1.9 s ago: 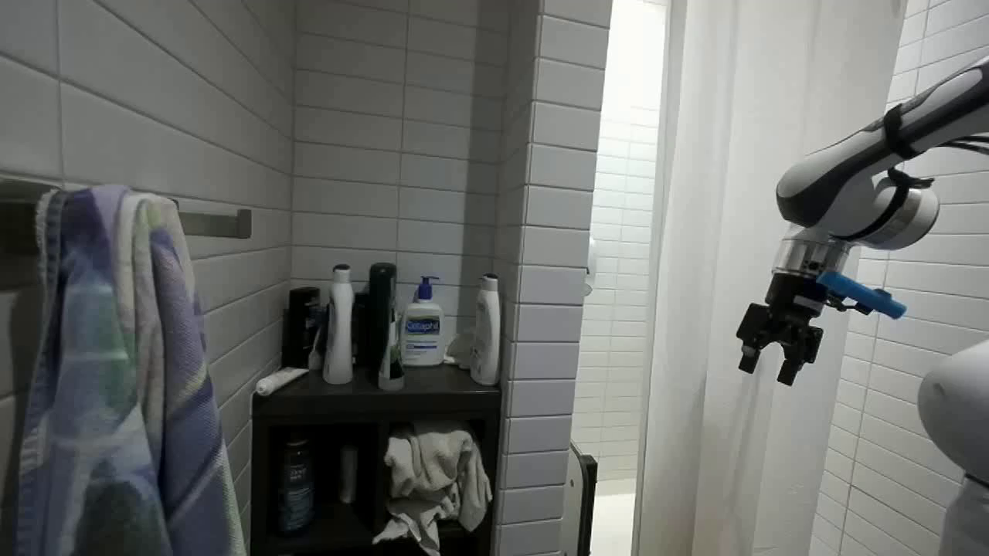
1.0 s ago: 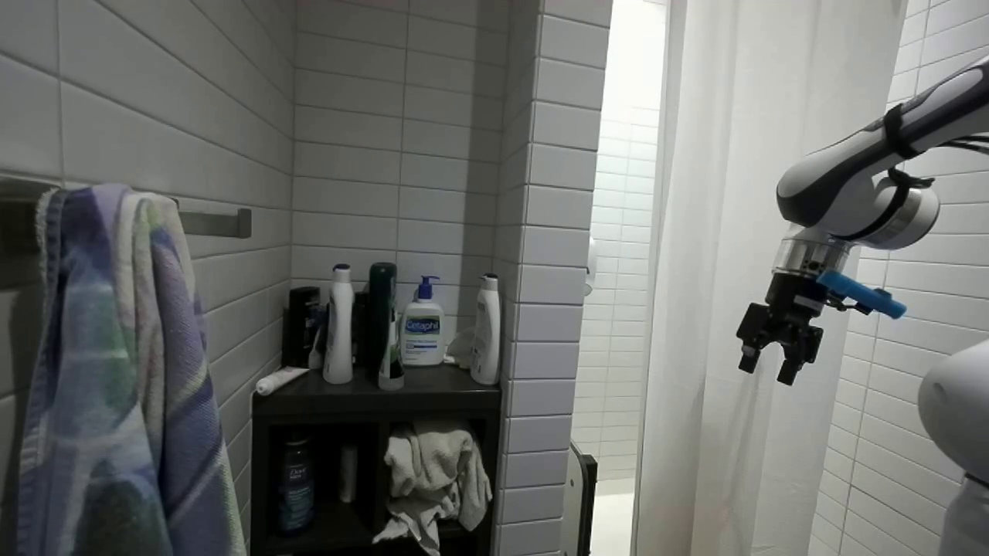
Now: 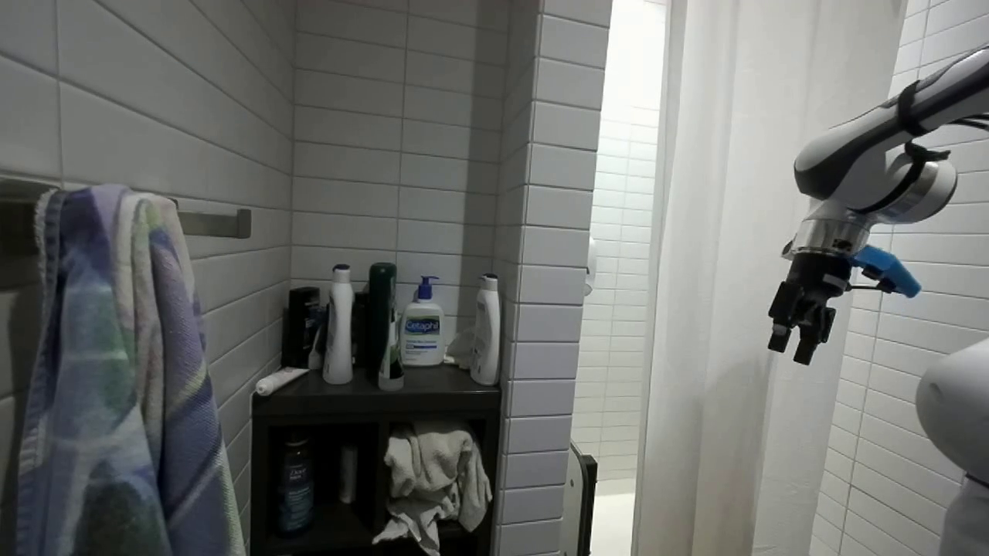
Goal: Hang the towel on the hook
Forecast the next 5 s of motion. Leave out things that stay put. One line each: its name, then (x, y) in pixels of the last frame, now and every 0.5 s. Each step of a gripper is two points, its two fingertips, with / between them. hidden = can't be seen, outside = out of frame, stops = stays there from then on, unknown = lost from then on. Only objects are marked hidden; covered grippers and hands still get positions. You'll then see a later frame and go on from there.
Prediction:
gripper: (801, 363)/(778, 352) (794, 353)/(787, 338) (745, 341)/(755, 323) (689, 322)/(718, 310) (649, 338)/(701, 351) (613, 361)/(662, 389) (617, 356)/(659, 380) (619, 354)/(660, 377) (618, 355)/(660, 378) (581, 365)/(629, 398) (562, 381)/(614, 417)

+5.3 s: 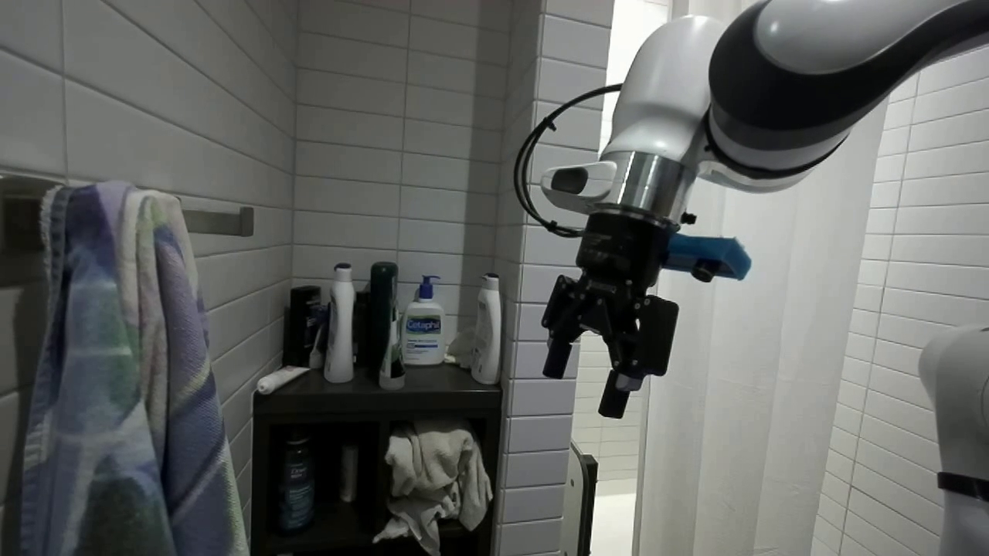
gripper: (554, 379)/(608, 415) (551, 384)/(607, 420) (551, 384)/(607, 420) (551, 384)/(607, 420) (551, 383)/(607, 420) (551, 383)/(607, 419) (551, 383)/(607, 419) (550, 383)/(607, 419) (550, 383)/(607, 419) (547, 381)/(604, 419) (487, 354)/(542, 401)

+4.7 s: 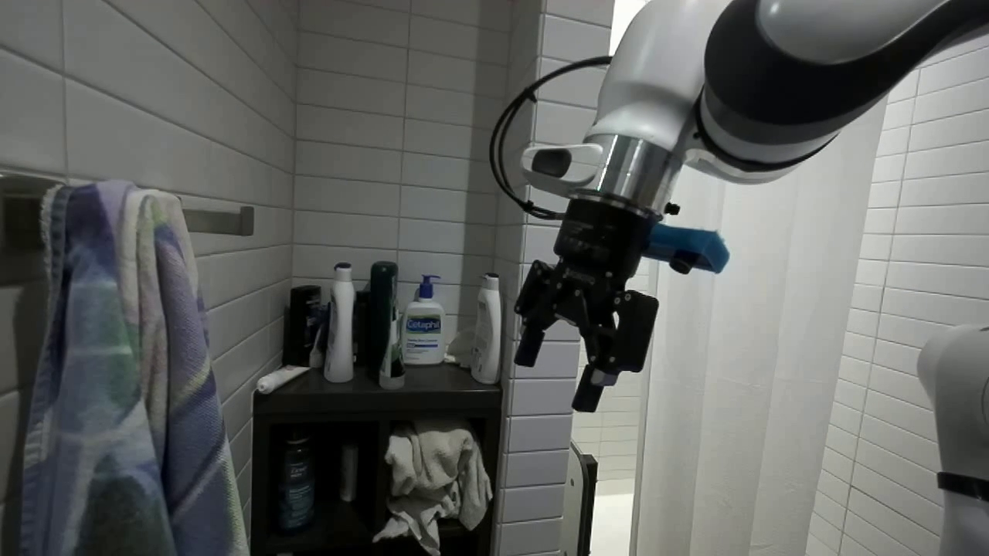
gripper: (525, 368)/(581, 409) (451, 343)/(506, 396) (363, 302)/(417, 365) (301, 249)/(318, 319) (283, 245)/(272, 310) (225, 251)/(192, 315) (213, 231)/(183, 298) (233, 222)/(204, 286) (235, 226)/(199, 284) (199, 228)/(153, 284) (177, 264)/(140, 307)

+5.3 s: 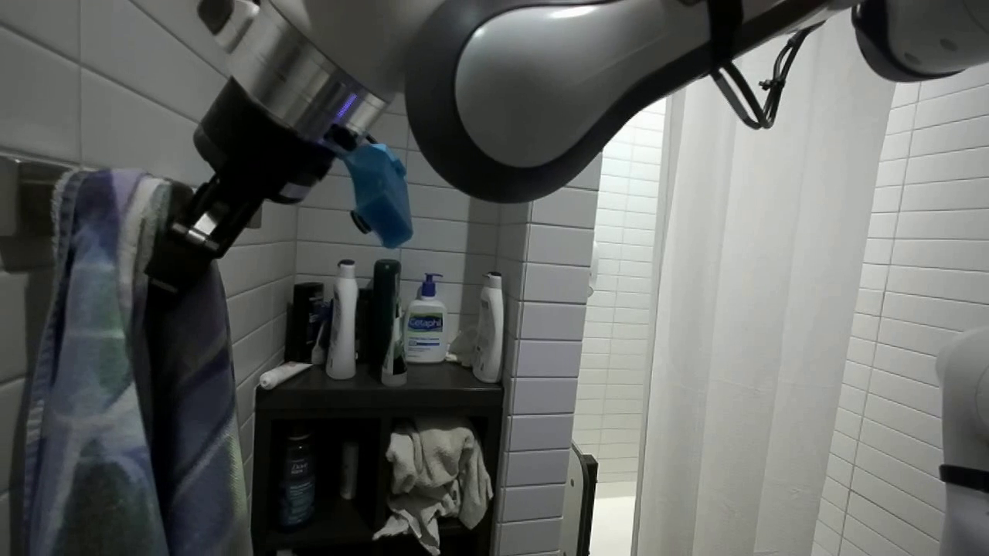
purple patterned towel: (138, 380) (150, 377) (157, 375) (163, 372) (179, 346) (179, 300) (212, 278) (311, 278) (387, 290) (443, 312) (499, 334)
gripper: (174, 281)/(156, 303) (180, 282)/(176, 287) (182, 257)/(179, 262) (188, 246)/(185, 252) (199, 197)/(197, 202) (228, 90)/(226, 95) outside outside outside (479, 69)/(479, 72) (523, 127)/(523, 130)

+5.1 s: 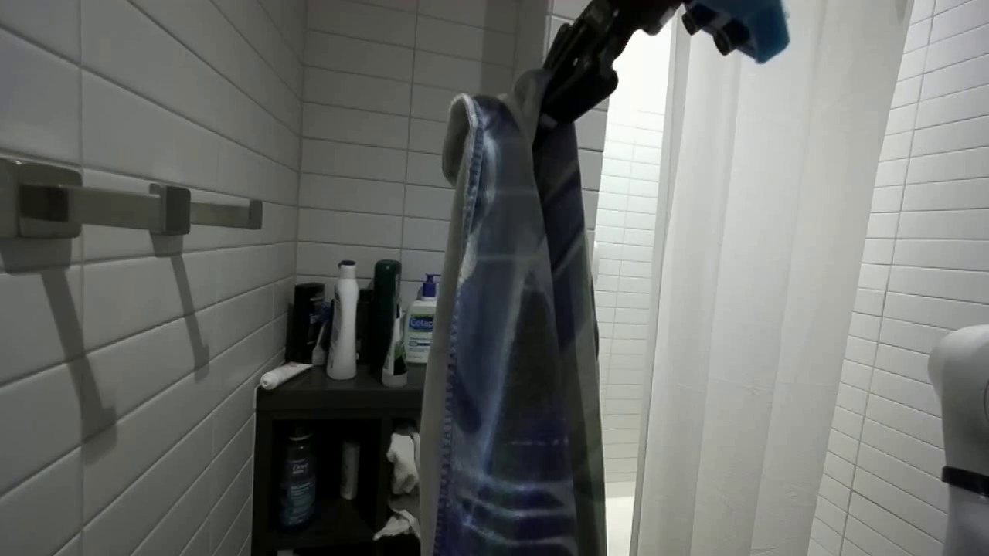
purple patterned towel: (515, 340) (472, 352) (388, 343) (381, 329) (359, 328) (331, 333) (302, 338) (282, 329) (283, 326) (291, 320) (278, 318)
gripper: (521, 142)/(521, 145) (470, 174)/(470, 177) (426, 165)/(426, 169) (394, 135)/(394, 139) (358, 133)/(359, 137) (322, 140)/(323, 144) (312, 169)/(313, 174) (299, 152)/(301, 157) (314, 139)/(315, 144) (307, 131)/(307, 136) (307, 126)/(308, 132)

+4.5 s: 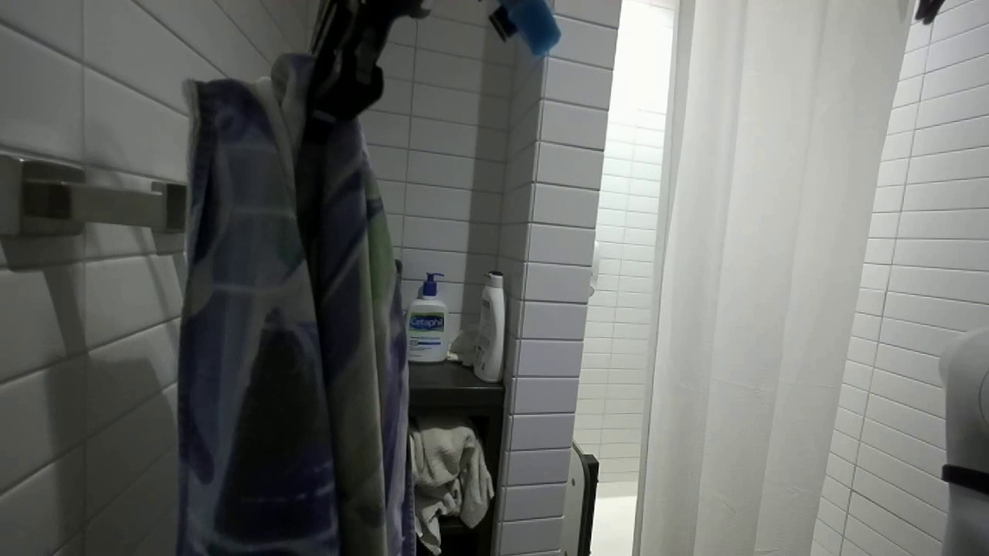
purple patterned towel: (292, 320) (279, 318) (215, 334) (147, 351) (150, 349) (150, 353) (150, 355) (148, 356) (148, 358) (153, 362) (158, 365)
gripper: (307, 132)/(308, 137) (307, 126)/(308, 131) (183, 160)/(183, 167) (144, 187)/(145, 192) (143, 182)/(143, 187) (143, 188)/(143, 202) (149, 160)/(150, 204) (153, 134)/(155, 193) (156, 129)/(157, 188) (179, 89)/(181, 145) (227, 81)/(233, 135)

